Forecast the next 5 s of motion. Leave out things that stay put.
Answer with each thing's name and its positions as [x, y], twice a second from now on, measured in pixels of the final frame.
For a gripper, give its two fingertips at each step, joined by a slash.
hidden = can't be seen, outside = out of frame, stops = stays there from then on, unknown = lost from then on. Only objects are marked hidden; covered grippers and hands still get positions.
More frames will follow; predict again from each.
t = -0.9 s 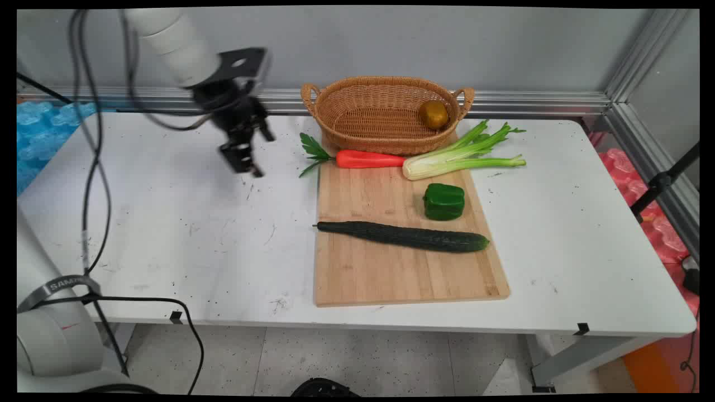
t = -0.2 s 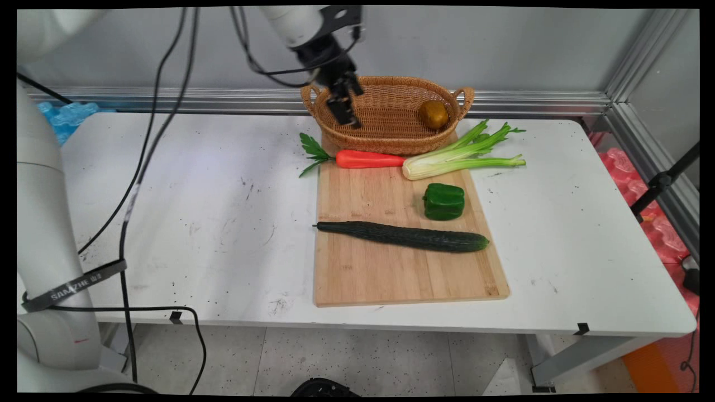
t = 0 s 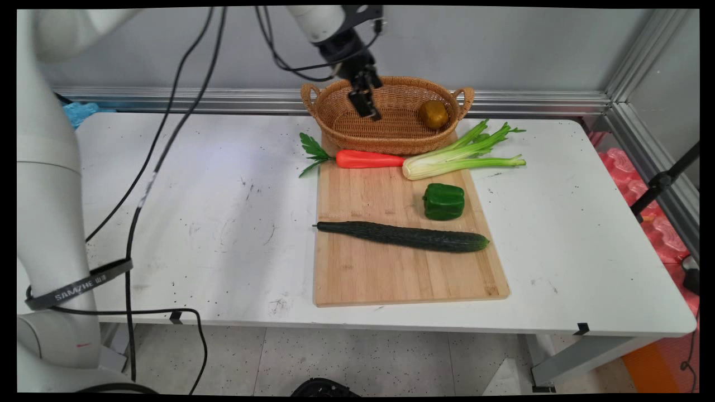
yellow-brown potato: [433, 115] [433, 115] [433, 115] [433, 115] [434, 115] [437, 117] [440, 118] [434, 114] [426, 105] [421, 97] [417, 94]
black robot gripper: [377, 118]/[379, 86] [403, 116]/[406, 86] [420, 116]/[424, 88] [422, 121]/[427, 94] [425, 124]/[431, 99] [426, 126]/[430, 107] [427, 126]/[430, 112] [418, 121]/[422, 107] [408, 114]/[412, 100] [403, 108]/[406, 93] [398, 107]/[402, 91]

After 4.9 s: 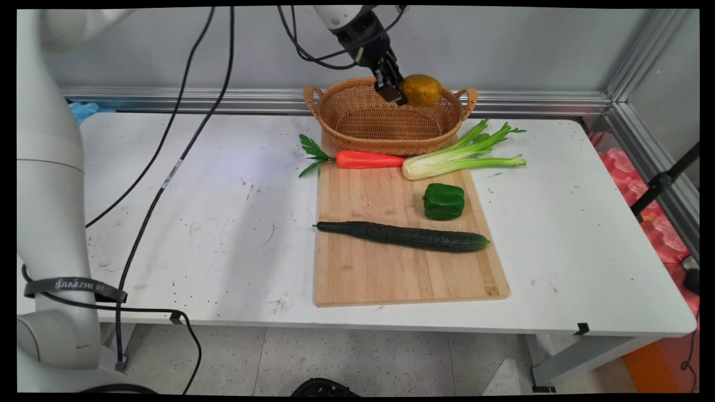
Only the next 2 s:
yellow-brown potato: [421, 90] [406, 104] [384, 142] [380, 165] [377, 185]
black robot gripper: [402, 104]/[406, 88] [387, 119]/[392, 101] [364, 155]/[370, 137] [361, 178]/[366, 161] [359, 198]/[363, 181]

